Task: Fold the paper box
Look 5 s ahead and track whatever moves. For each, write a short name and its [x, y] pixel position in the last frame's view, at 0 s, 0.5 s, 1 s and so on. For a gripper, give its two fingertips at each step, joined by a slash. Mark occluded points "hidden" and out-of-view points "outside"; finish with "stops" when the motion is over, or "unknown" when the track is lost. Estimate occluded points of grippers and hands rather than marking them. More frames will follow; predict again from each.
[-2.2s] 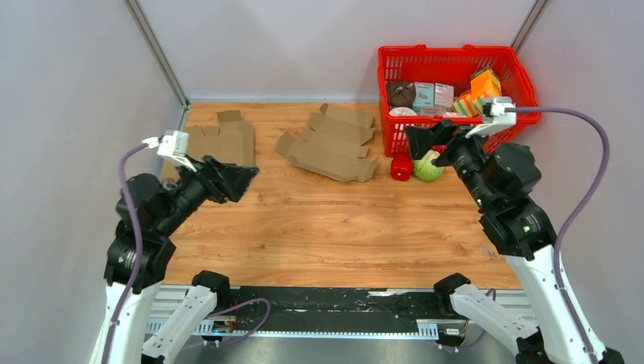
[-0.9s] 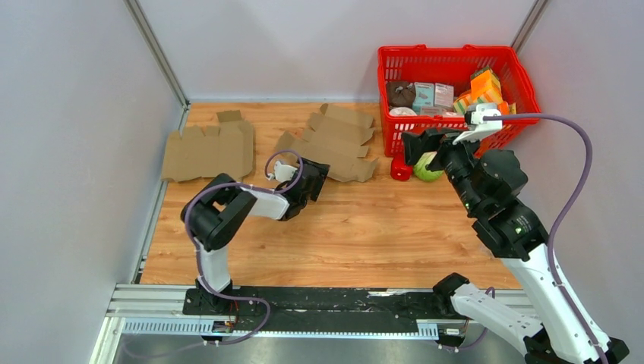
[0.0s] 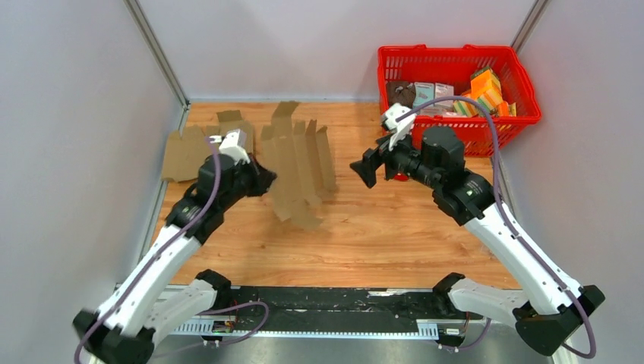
brown cardboard box blank: [298, 166] [299, 189] [299, 213] [305, 211] [317, 177] [317, 183] [319, 186] [321, 188] [323, 192] [330, 196] [331, 192]
robot's left gripper: [274, 174]/[274, 174] [264, 228]/[264, 228] [269, 232]/[269, 232] [243, 181]/[266, 184] [261, 143]/[280, 140] [286, 125]/[295, 126] [282, 137]/[295, 139] [279, 145]/[291, 147] [290, 150]/[290, 150] [296, 155]/[296, 155] [296, 158]/[296, 158]
robot's right gripper: [350, 166]/[374, 143] [300, 193]/[303, 152] [287, 200]/[286, 185] [312, 168]/[312, 168] [342, 142]/[342, 142] [345, 147]/[345, 147] [347, 149]/[347, 149] [347, 149]/[347, 149] [339, 157]/[349, 147] [317, 166]/[324, 152] [320, 157]/[329, 139]

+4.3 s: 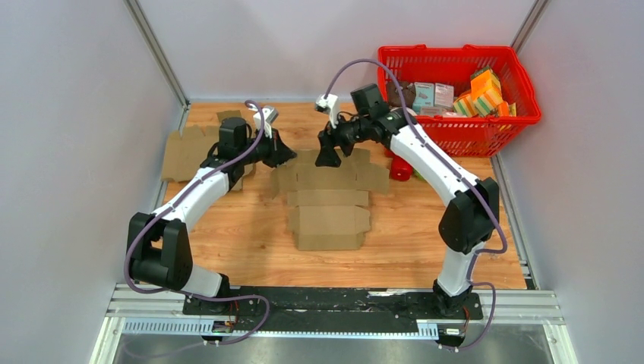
brown cardboard box blank: [329, 197] [331, 193] [332, 190] [332, 190] [330, 194] [325, 206] [339, 207] [337, 208] stops
robot's left gripper: [296, 154]/[296, 154] [297, 156]/[297, 156] [298, 158]/[298, 158] [298, 159]/[298, 159] [299, 159]/[299, 159] [300, 152]/[308, 155] [306, 168]/[316, 171] [293, 170]/[303, 171] [301, 162]/[306, 162] [318, 163]/[323, 164] [290, 203]/[294, 204]
robot's right gripper: [318, 162]/[326, 147] [321, 164]/[330, 148] [321, 157]/[326, 142] [319, 159]/[321, 148] [317, 158]/[317, 153] [319, 164]/[319, 164] [322, 162]/[322, 162] stops

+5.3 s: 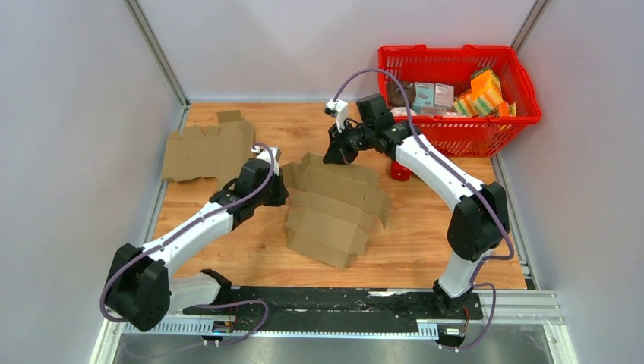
brown cardboard box blank: [332, 209] [331, 208] [330, 211] [328, 217] [329, 223] [330, 228] [330, 231] [327, 227] [323, 223] [325, 215] [333, 210]
robot's left gripper: [287, 193]/[287, 193] [290, 193]/[290, 193] [302, 191]/[302, 191] [308, 198]/[308, 198] [294, 191]/[305, 193] [302, 185]/[309, 187] [306, 186]/[306, 186] [306, 181]/[306, 181] [297, 183]/[297, 183] [294, 178]/[294, 178] [291, 185]/[300, 186]
robot's right gripper: [325, 160]/[325, 160] [323, 158]/[323, 158] [322, 161]/[322, 161] [321, 178]/[321, 178] [325, 188]/[325, 188] [324, 187]/[324, 187] [324, 187]/[324, 187] [330, 168]/[356, 166] [323, 170]/[332, 192] [322, 177]/[322, 181] [324, 178]/[324, 178]

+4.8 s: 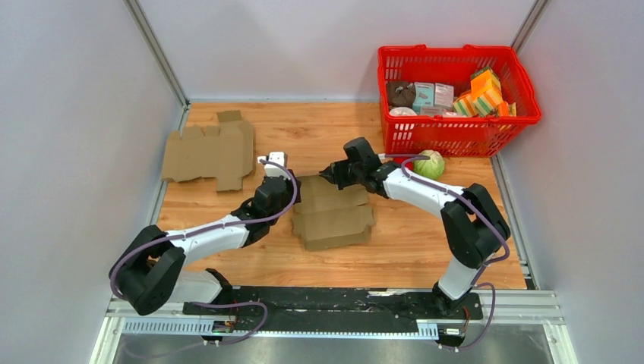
brown cardboard box blank: [332, 210] [335, 211] [334, 204] [336, 204] [338, 206] [341, 208] [342, 208] [342, 208] [344, 211] [341, 203] [337, 194]
robot's left gripper: [295, 181]/[300, 181] [263, 185]/[274, 183] [269, 196]/[278, 194] [289, 188]/[297, 189] [291, 189]/[302, 191] [294, 195]/[303, 197] [294, 196]/[304, 199] [296, 198]/[307, 201] [302, 200]/[311, 203] [301, 202]/[312, 206] [296, 196]/[306, 199]

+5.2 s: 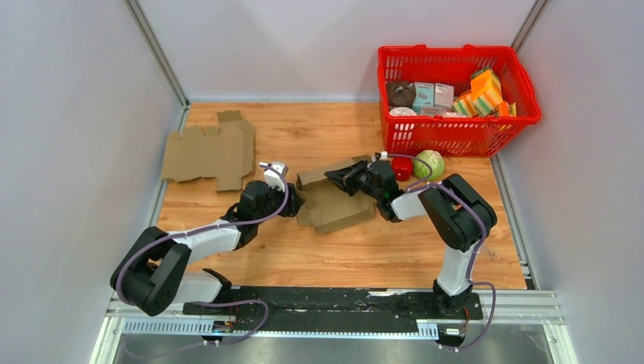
brown cardboard box blank: [336, 194] [336, 194] [337, 195] [335, 197] [328, 201] [325, 206] [323, 207] [321, 208] [319, 211] stops
robot's left gripper: [293, 196]/[304, 199] [296, 188]/[305, 191] [299, 184]/[304, 185] [300, 176]/[300, 176] [288, 184]/[288, 184] [287, 188]/[287, 188] [285, 189]/[285, 189] stops
robot's right gripper: [327, 172]/[327, 173] [327, 171]/[327, 171] [327, 170]/[327, 170] [328, 170]/[328, 170] [345, 171]/[352, 185] [337, 161]/[354, 164] [335, 174]/[340, 177] [337, 174]/[342, 180] [352, 193]/[352, 193] [355, 198]/[355, 198] [343, 198]/[343, 198]

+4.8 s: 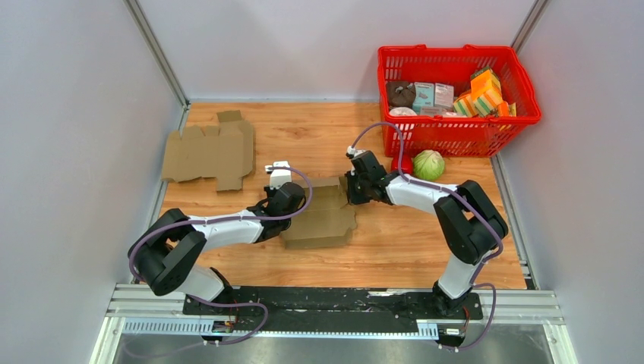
robot's right gripper: [348, 200]/[348, 200] [338, 200]/[338, 200] [350, 193]/[360, 192] [368, 186]/[373, 185] [348, 190]/[353, 189] [362, 202]/[375, 201] [352, 214]/[365, 212] [352, 210]/[354, 210] [344, 215]/[352, 213] [348, 206]/[354, 204] [329, 210]/[340, 206]

